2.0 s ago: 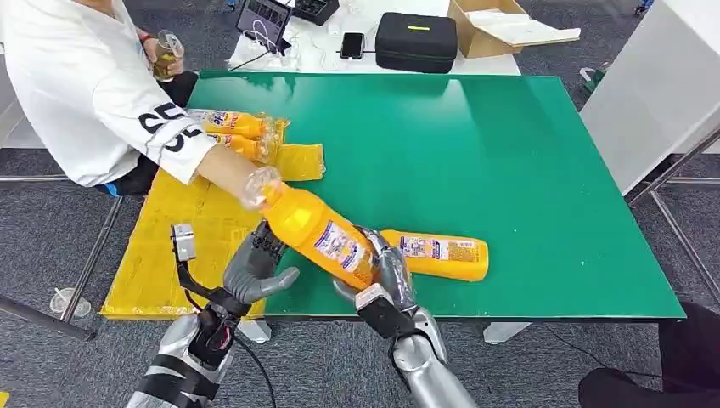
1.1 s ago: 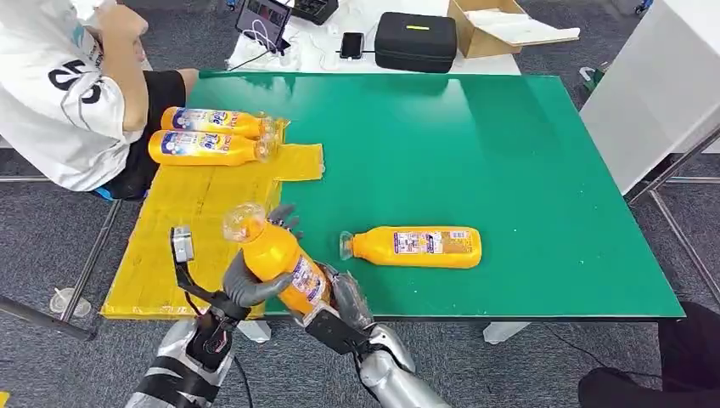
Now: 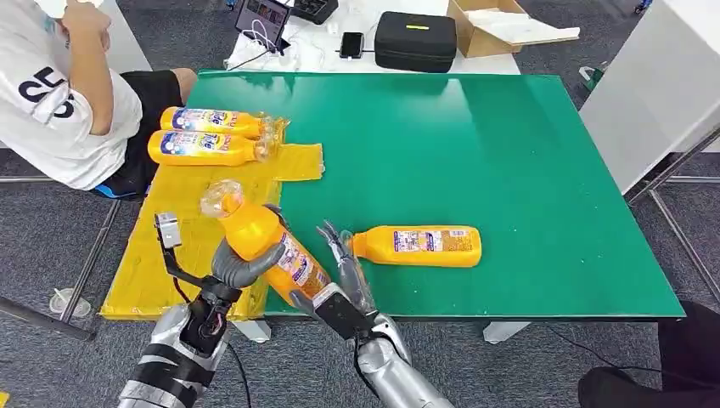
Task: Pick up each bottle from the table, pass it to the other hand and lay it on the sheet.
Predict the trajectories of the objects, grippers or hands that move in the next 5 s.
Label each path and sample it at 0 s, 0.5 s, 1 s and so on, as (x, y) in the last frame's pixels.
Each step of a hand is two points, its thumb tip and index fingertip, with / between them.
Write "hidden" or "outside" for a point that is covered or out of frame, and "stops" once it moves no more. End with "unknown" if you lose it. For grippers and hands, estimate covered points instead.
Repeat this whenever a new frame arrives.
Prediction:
orange detergent bottle: (271, 249) (192, 193) (182, 198) (189, 220) (195, 236) (199, 242) stops
left robot hand: (281, 246)/(273, 206) (217, 183)/(175, 164) (212, 194)/(180, 174) (222, 223)/(210, 197) (233, 247)/(234, 209) (248, 259)/(249, 207) (256, 255)/(259, 208) (207, 204)/(185, 173) (186, 203)/(132, 174) (190, 212)/(128, 178) (196, 210)/(135, 177)
right robot hand: (294, 294)/(319, 227) (337, 265)/(344, 198) (353, 256)/(359, 183) (361, 252)/(372, 170) (365, 252)/(375, 166) (359, 255)/(365, 173) (357, 255)/(360, 176) (328, 244)/(354, 178) (368, 228)/(393, 183) (390, 255)/(395, 199) (404, 264)/(398, 207)
person's right hand: (92, 10)/(106, 21) (81, 4)/(96, 9) (85, 16)/(101, 22) (92, 34)/(109, 41) (95, 44)/(113, 52) (93, 45)/(112, 53) (95, 46)/(116, 54) (68, 11)/(85, 14) (56, 5)/(71, 7) (81, 21)/(98, 30) (133, 160)/(151, 145)
person's left hand: (99, 34)/(108, 43) outside outside outside (87, 3)/(102, 2) outside outside (83, 6)/(99, 3) (83, 22)/(81, 41) (95, 34)/(89, 57) (95, 40)/(95, 61)
second person's hand: outside (710, 375)/(700, 387) (709, 370)/(695, 379) (707, 364)/(690, 370) (711, 366)/(694, 372) (717, 373)/(706, 384) outside outside outside outside outside

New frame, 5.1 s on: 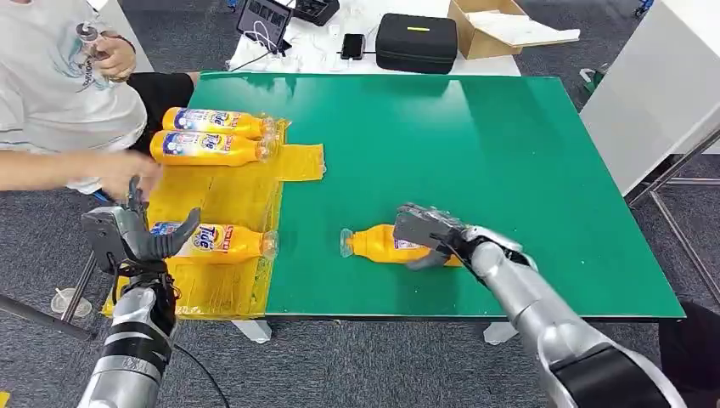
orange detergent bottle: (201, 243) (200, 214) (199, 184) (198, 172) stops
orange detergent bottle: (414, 246) (414, 245) (413, 244) (424, 218) (443, 176) (382, 223) (291, 248) (286, 251) (283, 246) (253, 225) (204, 202)
left robot hand: (197, 210)/(136, 177) (205, 212)/(148, 178) (214, 213)/(160, 180) (227, 219)/(182, 182) (244, 227)/(213, 186) (289, 259)/(279, 194) (313, 266)/(308, 202) (305, 264)/(300, 204) (304, 256)/(299, 212) (276, 227)/(249, 199) (234, 204)/(202, 177)
right robot hand: (407, 265)/(399, 208) (415, 265)/(405, 214) (422, 265)/(410, 220) (427, 248)/(435, 203) (431, 219)/(472, 172) (379, 261)/(409, 218) (305, 292)/(318, 233) (297, 293)/(308, 241) (291, 291)/(305, 232) (293, 273)/(312, 210) (327, 249)/(346, 174)
person's right hand: (144, 194)/(162, 172) (115, 123)/(142, 114) (87, 53)/(123, 56) (91, 29)/(121, 41) (117, 36)/(130, 54) (102, 19)/(119, 28) (142, 41)/(151, 55) (163, 39)/(175, 48) (173, 75)/(178, 90) (182, 87)/(181, 105) (182, 88)/(181, 105)
person's left hand: (95, 41)/(96, 62) (100, 42)/(100, 65) (106, 42)/(104, 69) (100, 37)/(104, 56) (85, 27)/(100, 34) (111, 44)/(117, 60) (134, 51)/(144, 73) (156, 35)/(173, 35) outside outside (216, 2)/(229, 2)

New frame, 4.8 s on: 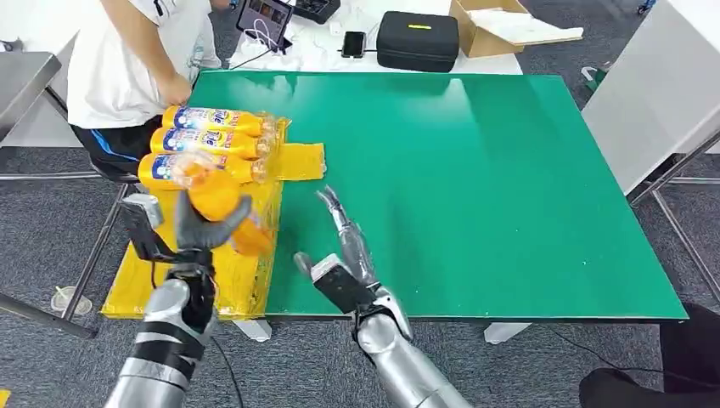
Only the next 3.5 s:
orange detergent bottle: (224, 206) (173, 196) (193, 230) (199, 245) (206, 246) (216, 250) (223, 253) (222, 254)
left robot hand: (248, 200)/(200, 184) (214, 212)/(204, 166) (229, 243)/(231, 209) (237, 259)/(238, 224) (245, 269)/(246, 224) (255, 281)/(260, 223) (261, 280)/(261, 214) (252, 231)/(209, 176)
right robot hand: (297, 256)/(319, 192) (372, 239)/(387, 149) (372, 243)/(386, 152) (367, 246)/(373, 157) (362, 249)/(363, 162) (356, 250)/(352, 168) (351, 252)/(345, 173) (350, 254)/(347, 178)
person's right hand: (187, 85)/(182, 104) (174, 92)/(180, 106) (153, 95)/(162, 106) (145, 85)/(155, 94) (165, 70)/(171, 75) (209, 58)/(216, 54) (243, 45)/(250, 35) (235, 36)/(238, 21)
person's left hand: (216, 2)/(229, 2) outside outside (189, 83)/(200, 80) stops

